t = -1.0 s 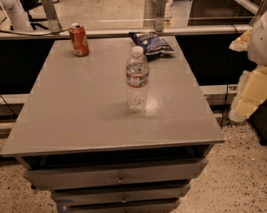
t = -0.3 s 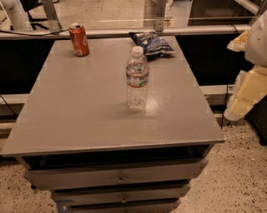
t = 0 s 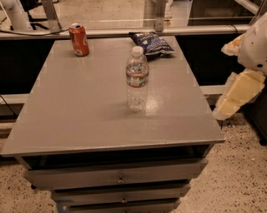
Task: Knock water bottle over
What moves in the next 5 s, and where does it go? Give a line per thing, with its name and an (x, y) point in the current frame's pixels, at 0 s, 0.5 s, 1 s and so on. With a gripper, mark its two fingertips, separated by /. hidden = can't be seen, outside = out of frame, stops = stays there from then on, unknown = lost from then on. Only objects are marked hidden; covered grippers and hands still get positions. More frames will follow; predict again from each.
clear plastic water bottle: (137, 81) (137, 81) (137, 81) (134, 81) (131, 82) (126, 80) (128, 72) (123, 77) (117, 82) (115, 105) (118, 115)
white robot gripper with yellow fingers: (217, 116)/(223, 50) (186, 119)/(202, 61) (153, 119)/(176, 67) (132, 112)/(152, 69) (111, 105)/(129, 72) (116, 93)/(120, 79) (122, 84)/(124, 72) (120, 90)/(120, 75) (118, 96)/(116, 78) (121, 117)/(116, 97) (125, 125)/(119, 108)

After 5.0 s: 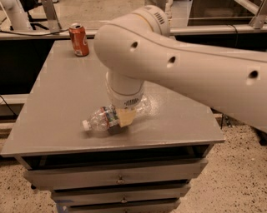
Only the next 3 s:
clear plastic water bottle: (118, 115) (119, 112) (121, 106) (120, 106) (117, 99) (120, 103) (123, 106)
white robot gripper with yellow fingers: (125, 125)/(119, 108) (126, 123)/(120, 105) (129, 116)/(122, 99) (137, 122)/(116, 93) (149, 130)/(111, 84) (159, 123)/(124, 75) (168, 116)/(138, 65)

